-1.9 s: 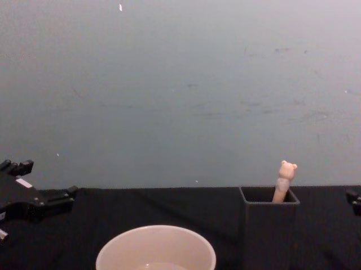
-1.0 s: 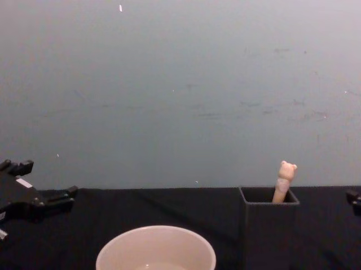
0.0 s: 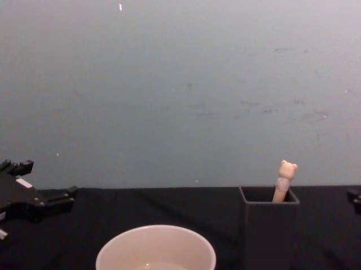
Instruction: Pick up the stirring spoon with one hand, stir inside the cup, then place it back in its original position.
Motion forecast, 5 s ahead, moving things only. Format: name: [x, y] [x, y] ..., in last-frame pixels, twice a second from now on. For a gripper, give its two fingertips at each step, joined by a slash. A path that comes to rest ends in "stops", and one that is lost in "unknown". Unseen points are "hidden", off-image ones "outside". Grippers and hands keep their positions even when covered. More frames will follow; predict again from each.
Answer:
robot's right gripper: [354, 195]/outside [347, 179]/outside [324, 151]/outside [299, 142]/[336, 134] [279, 155]/[315, 146] [270, 165]/[306, 157] [266, 173]/[301, 166] [265, 177]/[299, 170] [263, 176]/[298, 170] stops

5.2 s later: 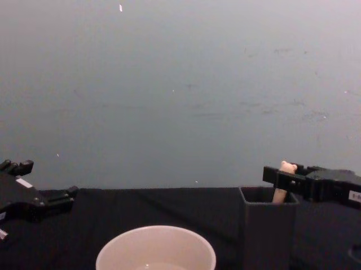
spoon with pink bear handle: [270, 221] [272, 221] [274, 215] [275, 201] [276, 188] [285, 160] [290, 134] [280, 116] [257, 125] [231, 146] [207, 176]
robot's right gripper: [268, 174]/[292, 170] [278, 173]/[286, 172] [278, 173]/[286, 172] [276, 168]/[284, 166] [286, 136]/[294, 136] [299, 107]/[306, 108] [310, 79]/[317, 81] [302, 59]/[309, 61] [271, 67]/[278, 69] [243, 88]/[250, 88] [209, 117]/[216, 115]

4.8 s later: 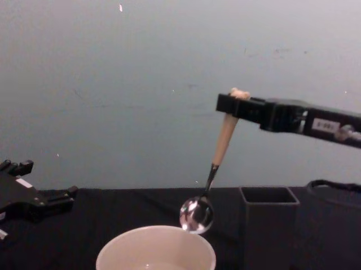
spoon with pink bear handle: [215, 163] [195, 196] [184, 210] [167, 221] [158, 220] [173, 219] [173, 225] [167, 233] [169, 231] [172, 228] [176, 225]
robot's right gripper: [222, 103]/[230, 103] [196, 136]/[203, 133] [181, 155]/[189, 151] [159, 165]/[167, 160] [145, 166]/[154, 161] [162, 168]/[170, 164] [177, 175]/[184, 169] [161, 179]/[168, 172] [125, 189]/[134, 181] [133, 188]/[141, 181] [163, 177]/[171, 170]

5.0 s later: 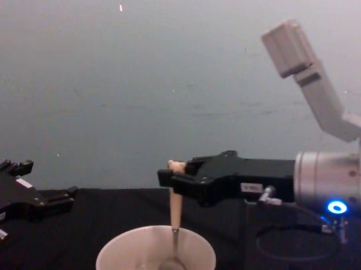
spoon with pink bear handle: [176, 225] [181, 234] [160, 241] [147, 238] [159, 230] [178, 229] [167, 240] [136, 241] [139, 233] [161, 224] [168, 227]
robot's right gripper: [163, 177]/[171, 170] [172, 182]/[179, 175] [149, 191]/[156, 182] [127, 187]/[135, 179] [145, 183]/[153, 176] [164, 180]/[171, 173] [153, 189]/[160, 180] [119, 191]/[127, 181] [121, 184]/[130, 176] [147, 174]/[154, 167] [157, 177]/[164, 170]

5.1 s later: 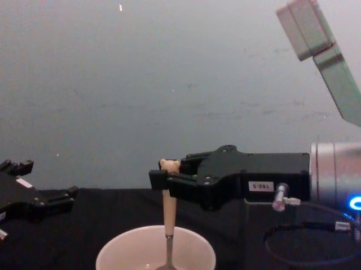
spoon with pink bear handle: [169, 228] [162, 218] [164, 190] [177, 157] [205, 120] [233, 124] [258, 113] [276, 114] [281, 132] [276, 161] [271, 190]
robot's right gripper: [156, 177]/[163, 169] [150, 165]/[157, 158] [155, 133]/[163, 128] [170, 101]/[178, 97] [208, 63]/[216, 62] [239, 66]/[245, 65] [267, 55]/[273, 55] [286, 56]/[292, 55] [289, 76]/[295, 75] [276, 107]/[282, 104] [266, 136]/[272, 132]

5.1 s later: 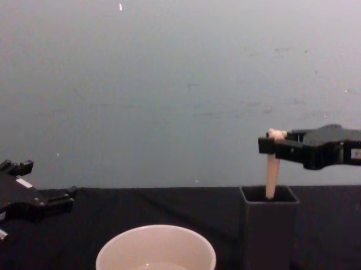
spoon with pink bear handle: [270, 196] [266, 217] [267, 222] [267, 221] [268, 221] [271, 220] [275, 219] stops
robot's right gripper: [264, 143]/[270, 139] [257, 166]/[263, 161] [258, 172]/[264, 168] [258, 172]/[264, 167] [256, 173]/[265, 165] [248, 178]/[270, 160] [247, 180]/[273, 159] [257, 138]/[287, 124] [315, 101]/outside [326, 166]/outside [325, 179]/outside

